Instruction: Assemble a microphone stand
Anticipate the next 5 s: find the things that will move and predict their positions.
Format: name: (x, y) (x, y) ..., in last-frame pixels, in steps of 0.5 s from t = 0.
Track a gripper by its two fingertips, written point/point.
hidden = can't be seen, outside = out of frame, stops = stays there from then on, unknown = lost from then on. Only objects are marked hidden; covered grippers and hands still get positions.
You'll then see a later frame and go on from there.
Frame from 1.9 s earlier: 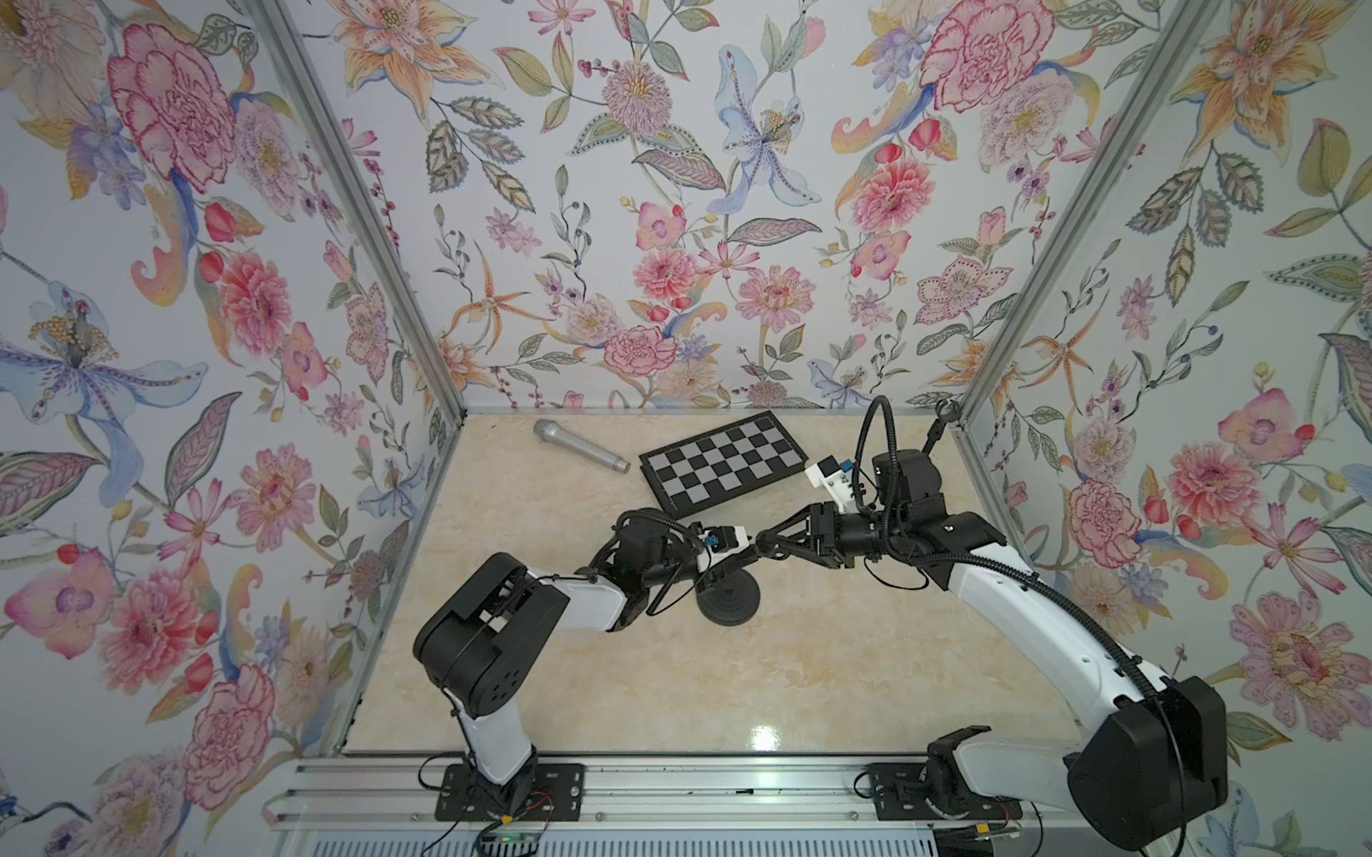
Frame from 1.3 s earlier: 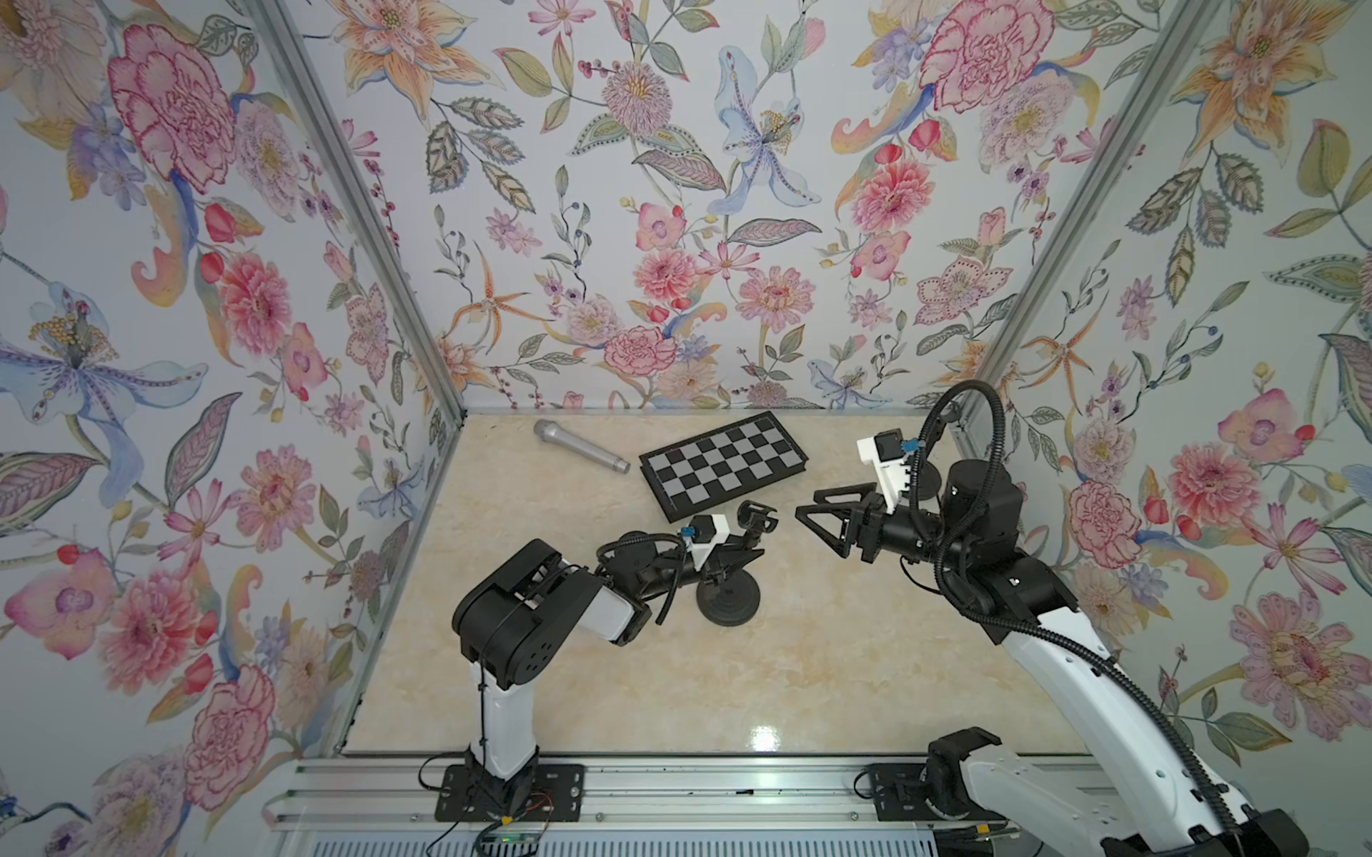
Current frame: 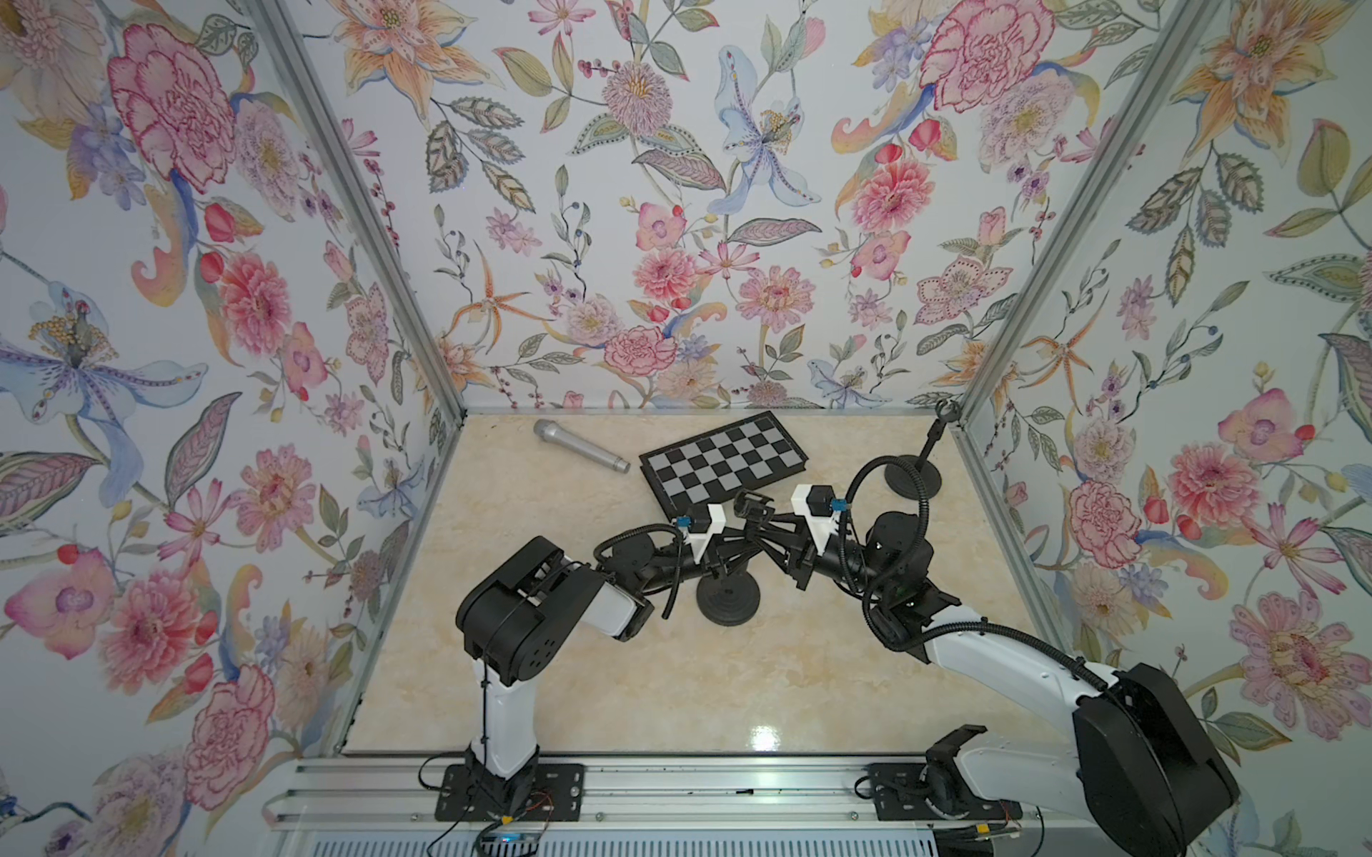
black pole with microphone clip: (744, 531) (740, 532) (735, 533) (732, 546) stops
robot's left gripper: (764, 536)/(766, 544) (765, 532)/(767, 540) (743, 536)/(750, 552) (736, 552)/(742, 565) (729, 573)/(735, 586) (735, 572)/(740, 584) stops
robot's right gripper: (748, 531)/(755, 519) (742, 529)/(748, 518) (728, 534)/(735, 523) (726, 549)/(733, 539) (724, 559)/(731, 549) (726, 562)/(732, 551) (728, 565)/(735, 553) (740, 571)/(746, 546) (736, 553)/(738, 545) (727, 553)/(739, 543) (734, 558)/(740, 533)

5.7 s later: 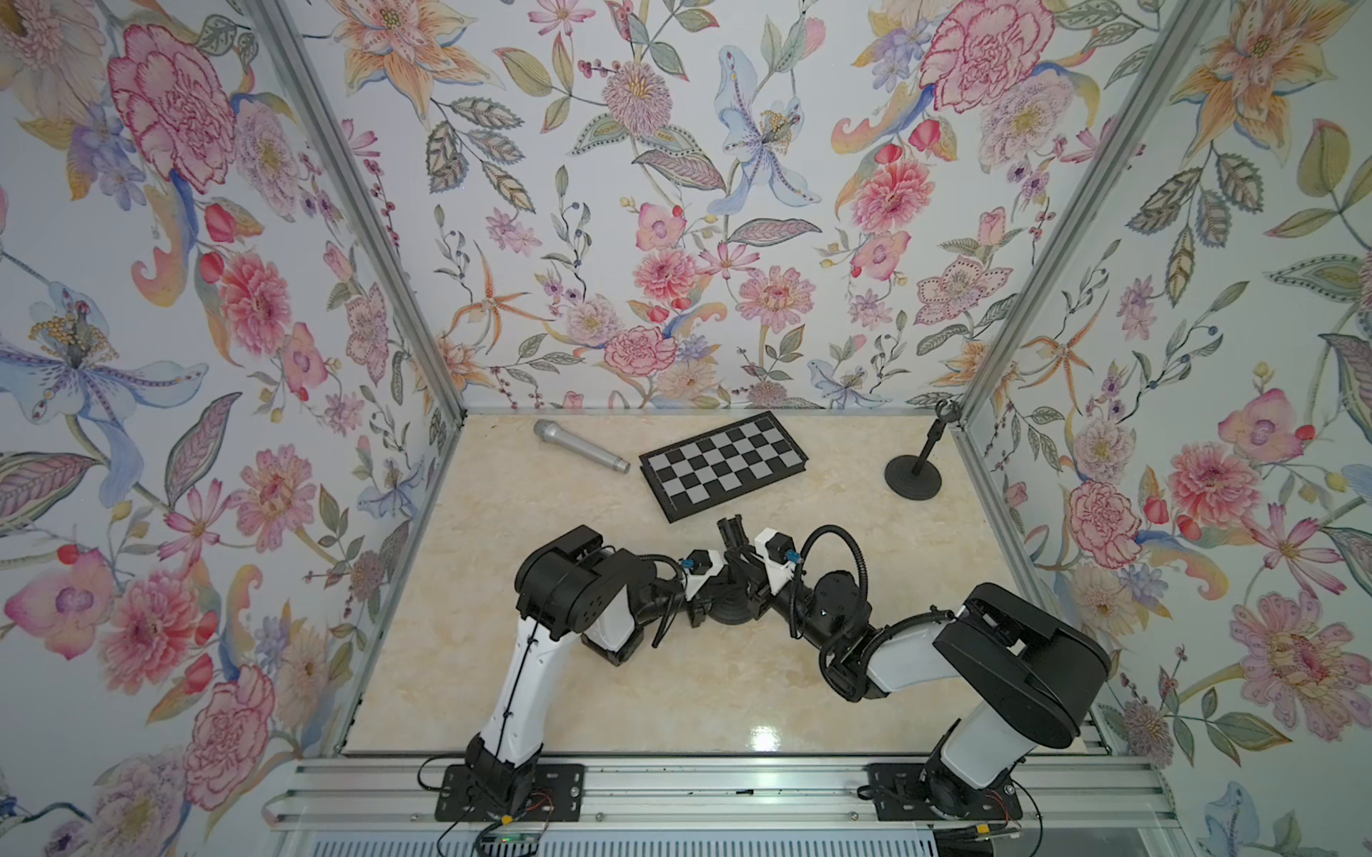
robot's right gripper: (726, 554)/(735, 547) (734, 568)/(739, 546) (729, 560)/(734, 548) (729, 571)/(742, 552) (735, 553)/(737, 545) (729, 551)/(742, 541) (733, 566)/(740, 546) (735, 550)/(744, 545) (745, 565)/(758, 543) (750, 545)/(750, 544) (757, 575)/(769, 559)

